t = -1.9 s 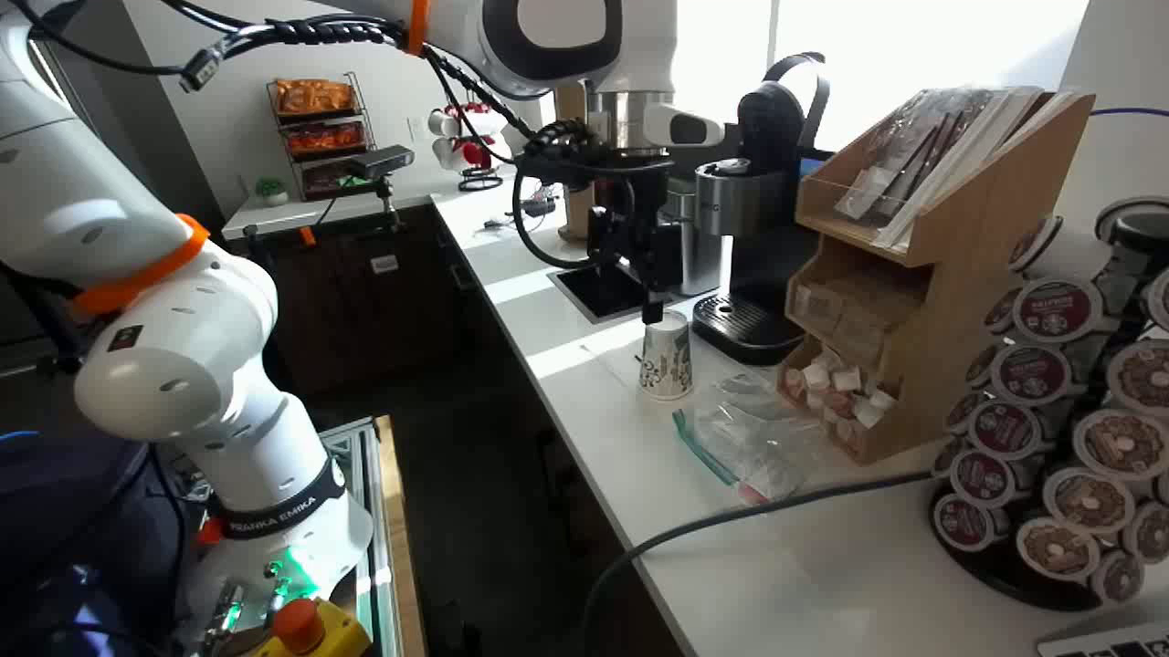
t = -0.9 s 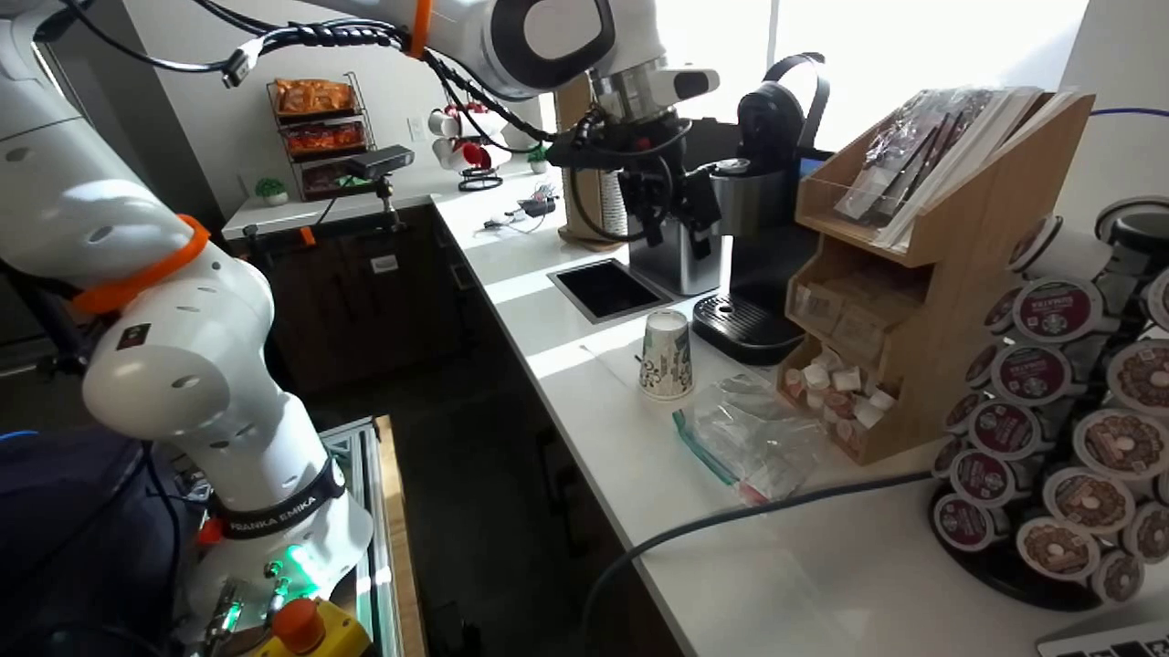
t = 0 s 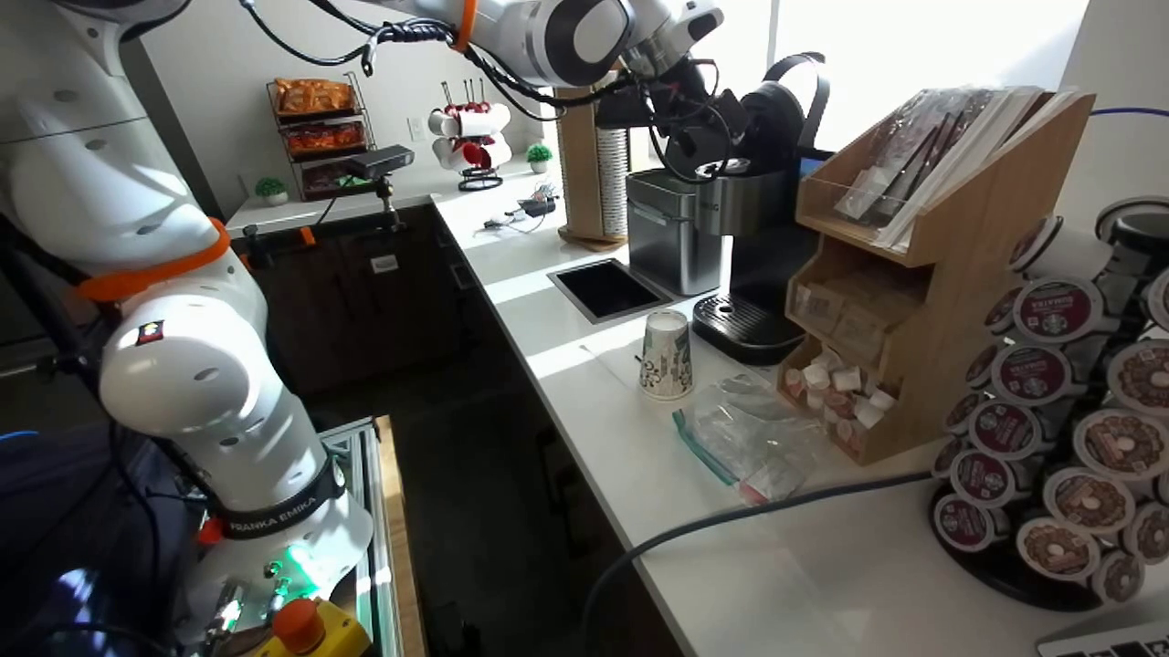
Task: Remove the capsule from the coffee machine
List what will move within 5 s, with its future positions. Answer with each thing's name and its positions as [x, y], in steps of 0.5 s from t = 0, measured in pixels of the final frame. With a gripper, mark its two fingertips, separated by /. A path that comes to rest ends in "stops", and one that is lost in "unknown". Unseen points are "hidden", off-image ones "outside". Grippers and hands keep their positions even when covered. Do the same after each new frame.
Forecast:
gripper: [741, 155]/[695, 155] [744, 151]/[698, 153] [750, 158]/[704, 159] [752, 162]/[708, 162] [753, 160]/[708, 157] [750, 163]/[717, 160] [750, 161]/[725, 159] [752, 158]/[728, 156] [755, 155]/[714, 152] stops

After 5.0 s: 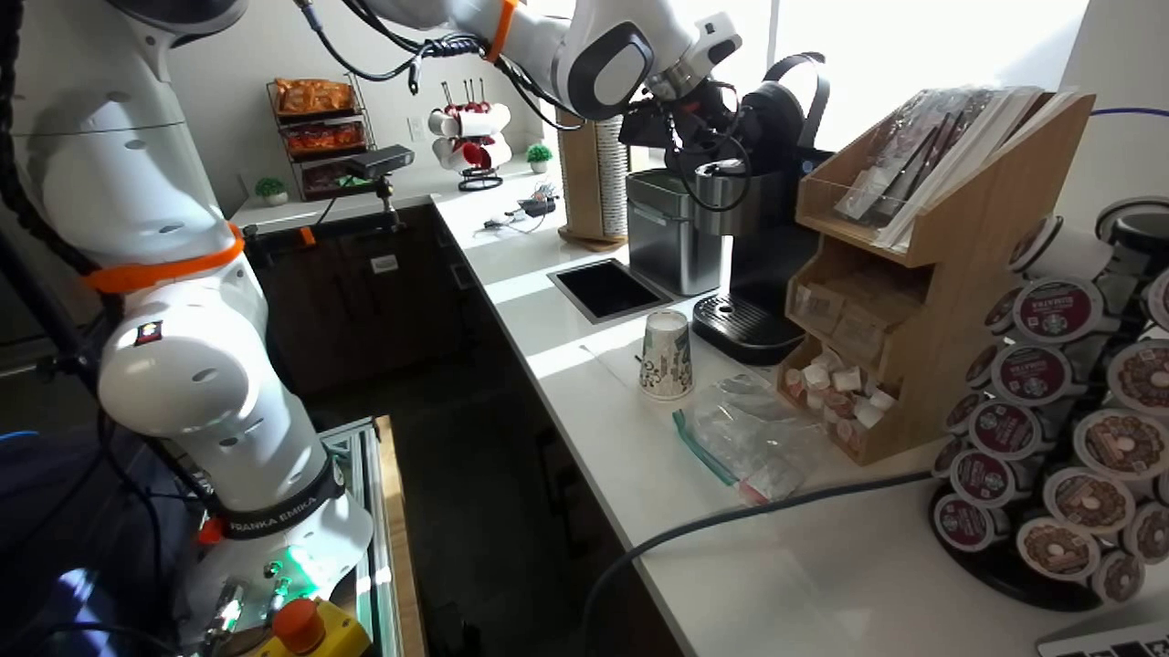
white coffee capsule: [729, 173] [729, 173] [729, 173] [729, 172] [732, 162] [731, 149] [731, 137] [732, 127] [750, 123] [769, 120] [787, 117]
gripper: [752, 160]/[718, 157] [752, 163]/[718, 160] [752, 166]/[725, 164] [751, 165]/[726, 163] [752, 153]/[726, 152] [751, 138]/[724, 138] [750, 123]/[724, 124] [754, 112]/[726, 113] [762, 104]/[733, 104] [788, 109]/[759, 109] [816, 103]/[786, 102]

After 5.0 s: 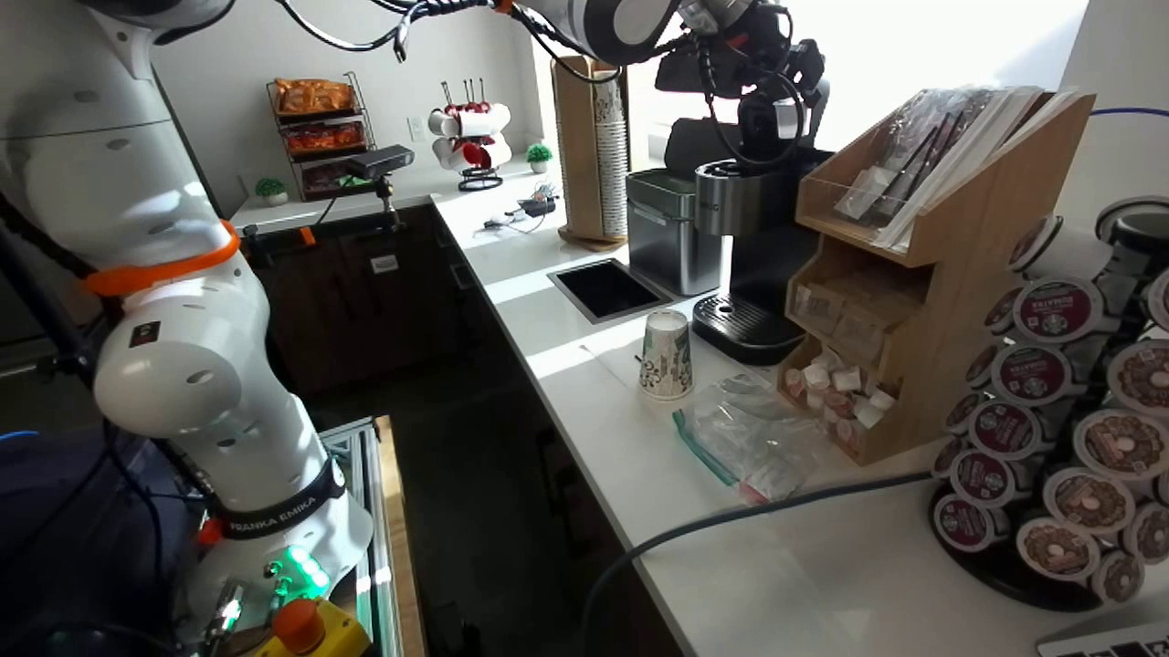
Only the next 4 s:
white coffee capsule: [787, 117] [808, 112] [821, 115] [829, 121] [836, 128] stops
gripper: [816, 103]/[786, 102] [839, 95]/[809, 94] [853, 98]/[822, 95] [858, 107]/[827, 104] [861, 116]/[831, 112] [868, 115]/[836, 111] [879, 110]/[825, 104] [884, 96]/[829, 92] [891, 73]/[835, 74]

